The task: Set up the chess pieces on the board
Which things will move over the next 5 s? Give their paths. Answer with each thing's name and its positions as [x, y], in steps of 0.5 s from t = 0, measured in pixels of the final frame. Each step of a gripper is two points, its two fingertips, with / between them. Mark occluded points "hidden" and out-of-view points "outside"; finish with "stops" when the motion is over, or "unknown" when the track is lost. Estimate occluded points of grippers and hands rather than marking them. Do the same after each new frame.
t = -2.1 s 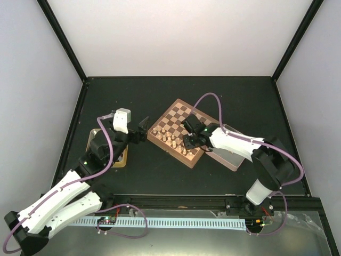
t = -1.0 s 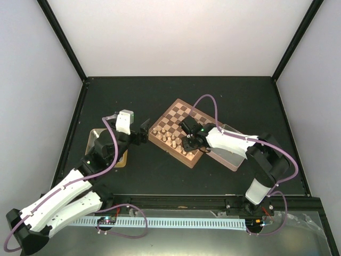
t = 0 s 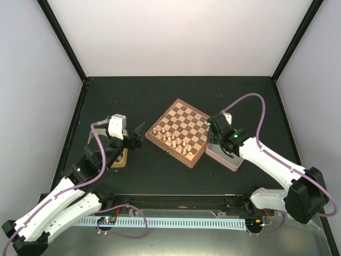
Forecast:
left gripper: [145, 123]/[143, 135] [132, 134]/[130, 148] [137, 134]/[134, 147] [142, 133]/[139, 145] [146, 133]/[144, 143] [151, 132]/[149, 141] [156, 131]/[154, 140] [160, 131]/[159, 138] [165, 130]/[164, 136] [170, 130]/[169, 134] [175, 127]/[174, 132]
right gripper: [210, 137]/[212, 141] [226, 143]/[228, 148] [220, 142]/[221, 146] [213, 140]/[215, 144] [206, 138]/[208, 142] [199, 136]/[202, 140] [193, 134]/[195, 138] [186, 132]/[188, 137] [179, 130]/[182, 135] [172, 128]/[175, 133] [174, 126]/[177, 130]

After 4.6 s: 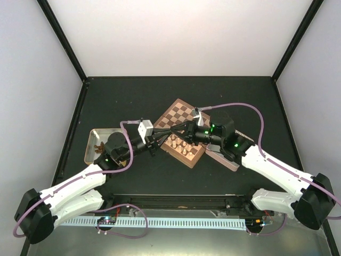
light wooden pawn: [172, 130] [177, 127] [182, 124] hidden hidden hidden hidden hidden hidden hidden hidden
left gripper: [171, 130]/[170, 134] [177, 127]/[176, 131] [183, 124]/[181, 128] [191, 125]/[189, 129] [193, 126]/[190, 130] [184, 123]/[181, 129] [171, 127]/[167, 133] [167, 128]/[164, 134] [165, 129]/[162, 135] [168, 129]/[164, 135] [174, 131]/[171, 137]
right gripper: [170, 127]/[173, 132] [176, 125]/[178, 130] [181, 123]/[184, 127] [188, 129]/[190, 132] [192, 133]/[193, 136] [189, 135]/[191, 138] [183, 139]/[185, 142] [182, 140]/[184, 143] [181, 140]/[183, 143] [181, 138]/[183, 141] [183, 132]/[184, 135]

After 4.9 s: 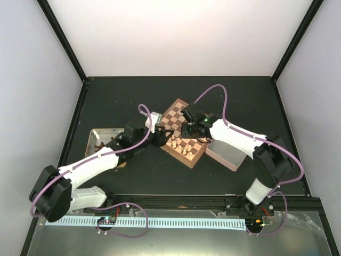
left gripper: [174, 131]/[170, 137] [176, 131]/[173, 137] [178, 132]/[175, 138] [168, 127]/[165, 134] [164, 127]/[161, 134] [163, 127]/[161, 134] [162, 127]/[160, 134] [161, 126]/[159, 134] [161, 127]/[159, 134] [166, 129]/[163, 136] [180, 137]/[177, 143]
right gripper: [183, 132]/[184, 135] [183, 132]/[184, 135] [182, 131]/[184, 135] [179, 140]/[182, 143] [178, 140]/[180, 143] [180, 138]/[182, 141] [186, 124]/[188, 128] [189, 119]/[191, 122] [192, 118]/[194, 121] [191, 120]/[194, 123] [187, 126]/[189, 130]

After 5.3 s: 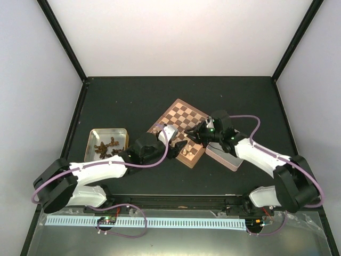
light wooden pawn: [185, 133] [185, 134] [185, 134] [185, 134] hidden hidden hidden hidden hidden [195, 151] [195, 151]
left gripper: [188, 141]/[184, 146] [186, 136]/[188, 139] [185, 135]/[187, 138] [187, 134]/[188, 137] [194, 138]/[192, 142] [199, 146]/[196, 150] [198, 148]/[195, 151] [198, 148]/[195, 152] [198, 147]/[194, 152] [194, 138]/[189, 144] [167, 129]/[163, 138]
right gripper: [184, 131]/[187, 136] [184, 131]/[188, 137] [185, 131]/[188, 137] [192, 129]/[197, 137] [211, 128]/[215, 137] [224, 132]/[225, 140] [225, 133]/[224, 140] [225, 133]/[224, 140] [225, 133]/[224, 140] [226, 132]/[225, 140] [229, 127]/[226, 137]

